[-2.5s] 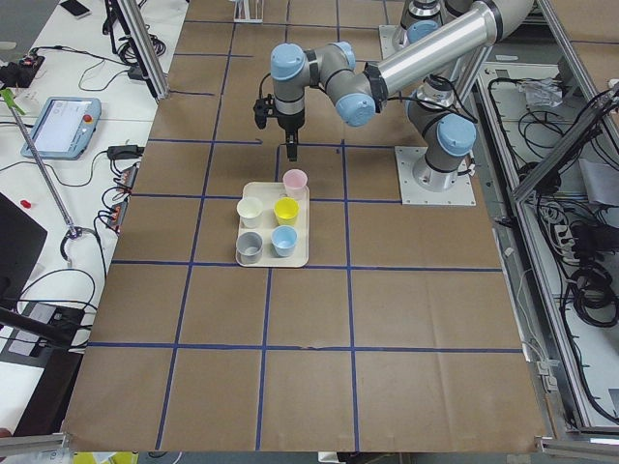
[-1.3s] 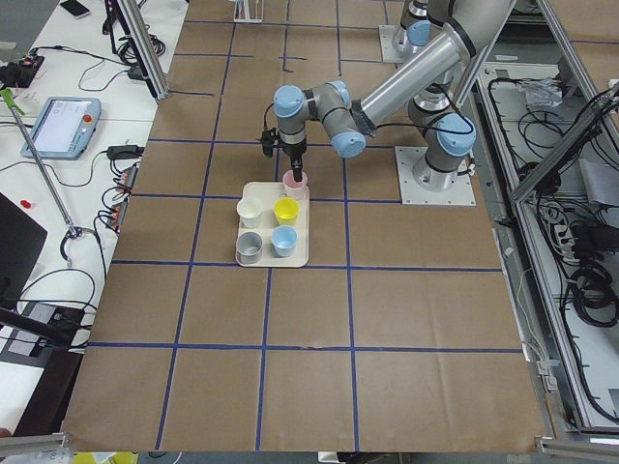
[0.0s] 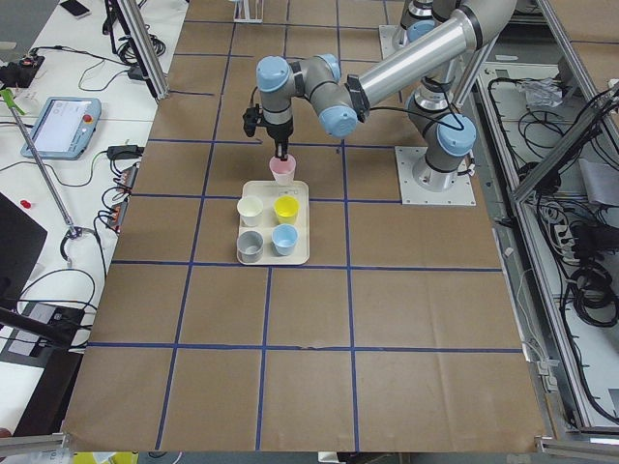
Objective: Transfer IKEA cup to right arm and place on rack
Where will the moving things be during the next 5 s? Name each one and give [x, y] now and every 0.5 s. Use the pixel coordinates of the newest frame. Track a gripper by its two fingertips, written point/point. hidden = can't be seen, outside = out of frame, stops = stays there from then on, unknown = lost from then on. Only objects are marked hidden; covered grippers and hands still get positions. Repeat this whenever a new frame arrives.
pink plastic cup: [282, 169] [266, 147] [249, 125] [237, 104] [233, 85] [229, 67] [239, 51] [253, 37] [261, 28] stops
robot's left gripper: [285, 161]/[285, 160] [270, 140]/[270, 139] [250, 110]/[251, 109] [236, 94]/[236, 93] [223, 74]/[224, 74] [235, 61]/[236, 60] [255, 48]/[256, 48] [268, 31]/[269, 30] [273, 27]/[274, 26] stops
robot's right gripper: outside outside outside outside outside outside outside outside/[247, 2] outside/[252, 15] outside/[254, 18] outside/[258, 23]

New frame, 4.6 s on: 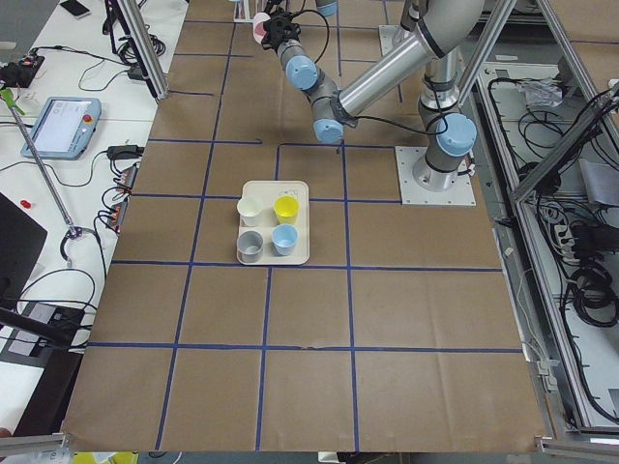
pink plastic cup: [262, 27] [262, 27] [262, 26] [262, 26] [261, 26] [261, 26] [261, 26] [261, 26] [261, 26] [260, 25] [254, 16]
robot's left gripper: [274, 26]/[275, 25] [274, 25]/[275, 24] [274, 25]/[275, 24] [274, 25]/[274, 24] [273, 24]/[274, 24] [273, 24]/[274, 24] [273, 24]/[274, 24] [273, 24]/[274, 23] [268, 26]/[278, 20] [260, 33]/[282, 17] [252, 45]/[270, 23]
robot's right gripper: outside/[254, 17] [250, 1]/[260, 27] [254, 9]/[265, 33] [254, 8]/[265, 33] [252, 6]/[262, 32] [247, 9]/[257, 34] [246, 13]/[256, 36] [246, 19]/[253, 35] [246, 19]/[253, 35] [246, 19]/[253, 35] [241, 14]/[247, 29]

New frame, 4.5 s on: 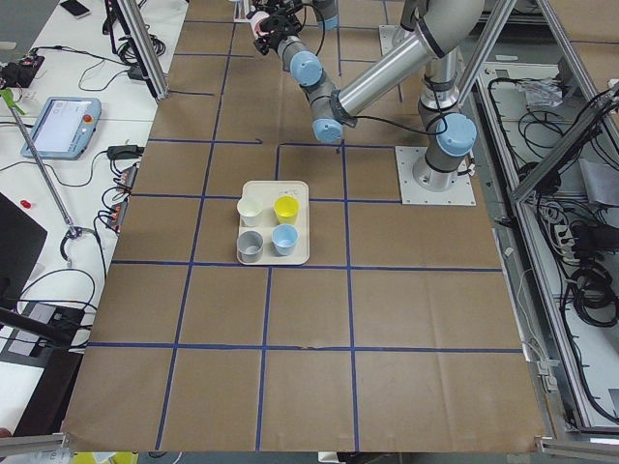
pink plastic cup: [260, 25] [254, 16] [248, 7] [244, 1] hidden hidden hidden hidden hidden hidden hidden
robot's left gripper: [260, 33]/[282, 17] [252, 45]/[270, 23] [250, 73]/[260, 48] [254, 99]/[257, 74] [264, 95]/[265, 74] [275, 84]/[276, 65] [290, 83]/[292, 64] [290, 84]/[294, 65] stops
robot's right gripper: [246, 19]/[253, 35] [241, 14]/[247, 29] outside/[235, 7] outside outside outside outside outside outside outside outside

